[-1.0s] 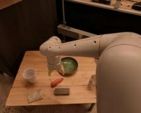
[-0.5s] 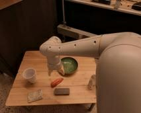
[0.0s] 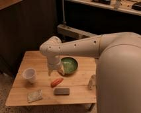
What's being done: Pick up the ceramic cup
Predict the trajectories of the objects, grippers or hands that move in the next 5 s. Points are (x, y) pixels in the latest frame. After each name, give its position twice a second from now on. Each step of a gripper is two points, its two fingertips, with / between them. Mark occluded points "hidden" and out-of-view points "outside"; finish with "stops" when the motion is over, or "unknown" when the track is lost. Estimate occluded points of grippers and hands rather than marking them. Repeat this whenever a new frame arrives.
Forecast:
robot's right gripper: (49, 74)/(63, 73) (49, 74)/(63, 73) (49, 74)/(63, 73) (48, 74)/(63, 72) (45, 72)/(66, 70) (44, 72)/(65, 69) (44, 71)/(64, 68) (43, 71)/(63, 67) (42, 71)/(62, 66) (41, 70)/(60, 64) (40, 70)/(59, 63)

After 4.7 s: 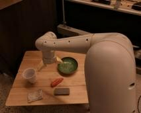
robot's right gripper: (40, 71)/(60, 64) (39, 70)/(58, 63) (38, 70)/(57, 62) (38, 70)/(55, 61) (37, 69)/(54, 60) (36, 69)/(53, 60) (35, 69)/(52, 60) (35, 69)/(51, 59) (34, 69)/(51, 59) stops

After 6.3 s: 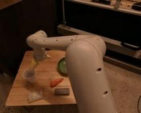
white ceramic cup: (30, 76) (30, 76) (30, 76) (30, 76) (30, 76) (30, 76) (31, 76) (32, 75) (34, 75) (37, 73) (39, 71)
robot's right gripper: (33, 70)/(49, 60) (32, 71)/(48, 60) (32, 71)/(48, 61) (31, 71)/(46, 60) (28, 71)/(43, 60) (29, 71)/(43, 60) (30, 73)/(44, 62) (34, 73)/(42, 67) (37, 71)/(39, 70) (40, 70)/(42, 69) (42, 68)/(43, 67)

